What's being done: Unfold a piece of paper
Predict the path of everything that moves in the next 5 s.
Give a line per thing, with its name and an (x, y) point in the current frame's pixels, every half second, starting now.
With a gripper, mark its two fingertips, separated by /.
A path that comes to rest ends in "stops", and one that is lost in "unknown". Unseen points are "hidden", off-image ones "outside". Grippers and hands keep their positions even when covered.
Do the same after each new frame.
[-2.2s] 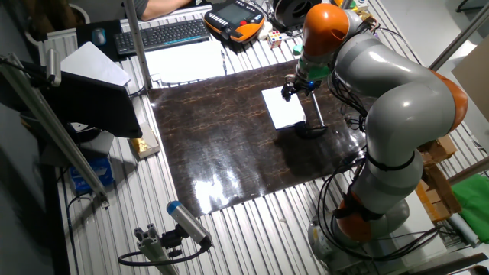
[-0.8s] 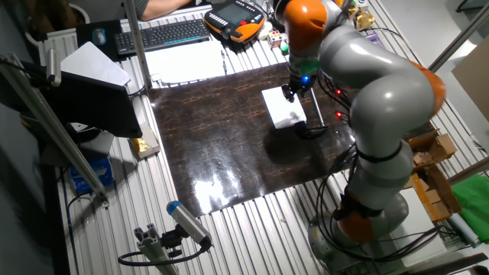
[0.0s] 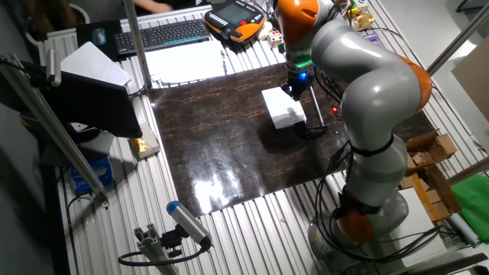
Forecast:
gripper: (296, 99)/(296, 99) (296, 99)/(296, 99) (296, 99)/(296, 99) (296, 98)/(296, 98) (295, 98)/(297, 98) (296, 97)/(305, 96) (297, 102)/(307, 100) (298, 108)/(308, 106) stops

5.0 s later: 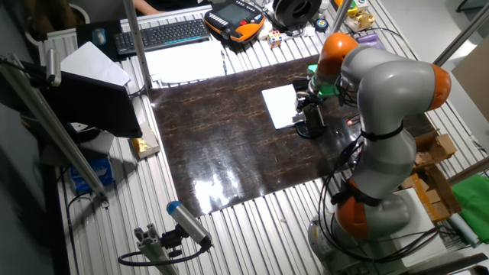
gripper: (298, 111)/(308, 109) (298, 110)/(308, 109) (298, 111)/(308, 109) (298, 110)/(308, 110) (296, 112)/(306, 112) (296, 113)/(304, 113) (298, 113)/(298, 113) (296, 111)/(296, 111) (291, 110)/(291, 110) stops

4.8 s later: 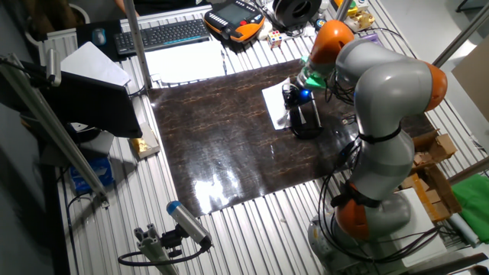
gripper: (287, 108)/(287, 108) (288, 108)/(288, 108) (290, 107)/(290, 107) (292, 106)/(292, 106) (292, 106)/(292, 106) (292, 106)/(292, 106) (291, 106)/(291, 106) (282, 110)/(282, 110) (277, 113)/(277, 113) (273, 115)/(274, 115) (270, 115)/(275, 116)

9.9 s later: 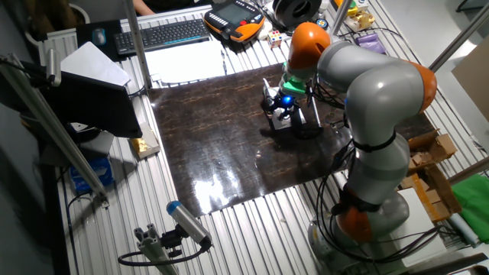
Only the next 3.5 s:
white paper: (283, 105) (283, 104) (283, 104) (283, 104) (281, 104) (277, 106) (273, 107) (270, 109)
gripper: (270, 116)/(279, 118) (270, 116)/(279, 118) (269, 116)/(280, 118) (269, 116)/(280, 117) (265, 117)/(276, 118) (261, 118)/(271, 121) (263, 118)/(273, 120) (272, 117)/(279, 118)

